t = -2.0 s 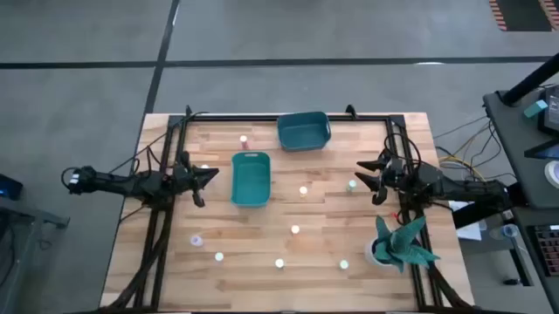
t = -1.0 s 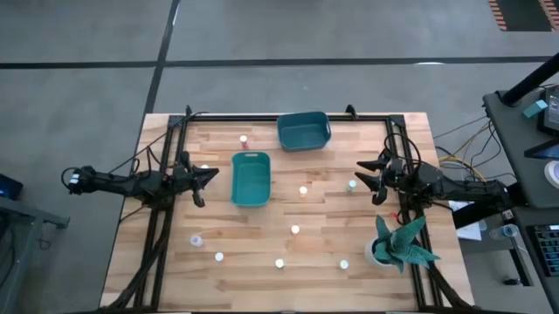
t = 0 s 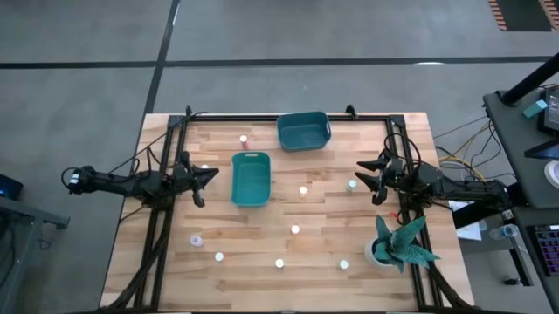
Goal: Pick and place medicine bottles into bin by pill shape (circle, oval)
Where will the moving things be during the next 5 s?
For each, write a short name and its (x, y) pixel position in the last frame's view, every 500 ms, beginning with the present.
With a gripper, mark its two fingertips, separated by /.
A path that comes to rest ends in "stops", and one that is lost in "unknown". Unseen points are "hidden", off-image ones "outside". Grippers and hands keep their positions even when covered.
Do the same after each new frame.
robot's left gripper: (220, 173)/(220, 173) (220, 173)/(220, 173) (220, 173)/(220, 173) (220, 173)/(220, 173) (220, 173)/(220, 173) (220, 172)/(220, 172) (212, 164)/(212, 164) (212, 153)/(212, 153) (233, 141)/(233, 141) (253, 132)/(253, 132) (243, 128)/(243, 128)
robot's right gripper: (352, 175)/(354, 166) (352, 175)/(354, 166) (352, 175)/(354, 166) (352, 175)/(354, 166) (352, 175)/(354, 166) (353, 174)/(354, 167) (356, 160)/(360, 154) (361, 151)/(366, 143) (356, 142)/(360, 136) (350, 141)/(353, 136) (350, 140)/(353, 137)

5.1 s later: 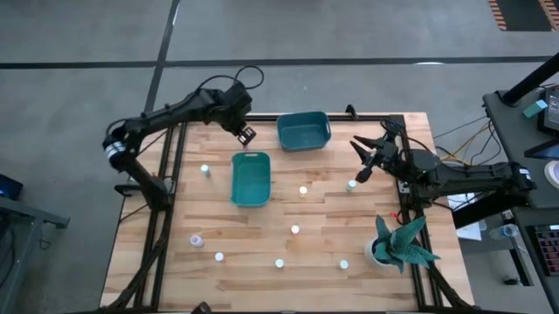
robot's left gripper: (241, 128)/(241, 128) (241, 130)/(243, 131) (237, 128)/(246, 131) (237, 134)/(245, 137) (239, 136)/(247, 139) (239, 136)/(247, 139) (239, 135)/(247, 138) (239, 137)/(246, 140) (240, 136)/(245, 138) (249, 120)/(253, 122) (250, 153)/(254, 157)

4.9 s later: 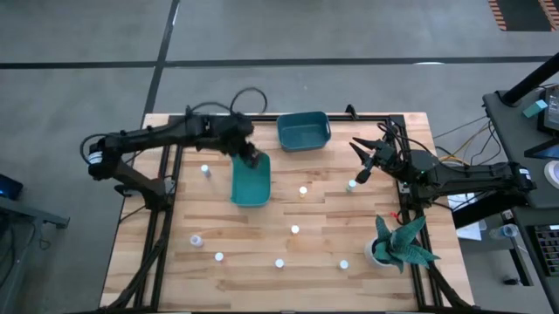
robot's left gripper: (250, 147)/(254, 150) (249, 170)/(252, 174) (249, 173)/(252, 177) (250, 165)/(253, 169) (254, 167)/(257, 171) (256, 163)/(259, 167) (257, 162)/(260, 166) (256, 162)/(259, 166) (255, 162)/(259, 168) (255, 157)/(260, 164) (256, 151)/(261, 158)

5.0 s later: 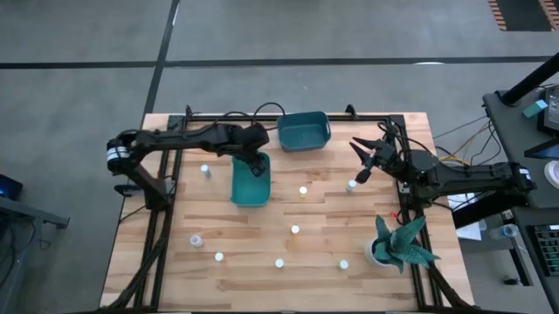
robot's left gripper: (256, 151)/(261, 158) (273, 169)/(275, 180) (257, 178)/(257, 190) (240, 164)/(243, 176) stops
robot's right gripper: (350, 141)/(352, 138) (337, 154)/(338, 151) (315, 168)/(316, 164) (298, 177)/(299, 174) (302, 193)/(302, 190) (300, 190)/(301, 184) (300, 194)/(301, 182) (300, 196)/(302, 184) (300, 194)/(301, 187) (299, 192)/(300, 186) (292, 161)/(294, 156)

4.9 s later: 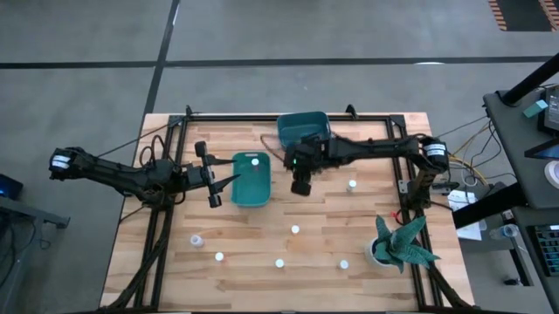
robot's right gripper: (293, 171)/(294, 165) (303, 130)/(306, 126) (306, 119)/(310, 115) (303, 123)/(306, 119) (305, 122)/(309, 118) (305, 122)/(309, 118) (306, 125)/(310, 121) (305, 124)/(310, 120) (304, 123)/(310, 118) (303, 131)/(308, 124) (304, 166)/(307, 159)

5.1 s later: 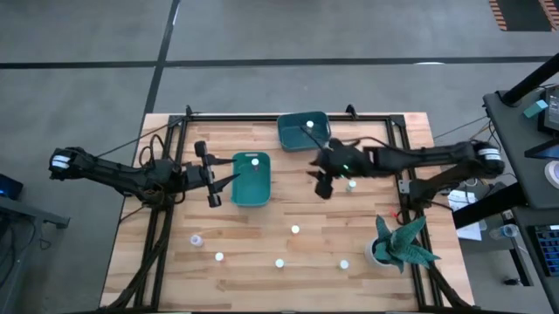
robot's left gripper: (237, 161)/(240, 173) (242, 164)/(244, 174) (244, 165)/(248, 171) (225, 164)/(232, 167) (203, 167)/(211, 169) (201, 165)/(209, 168) stops
robot's right gripper: (307, 172)/(309, 165) (322, 180)/(323, 174) (333, 177)/(333, 173) stops

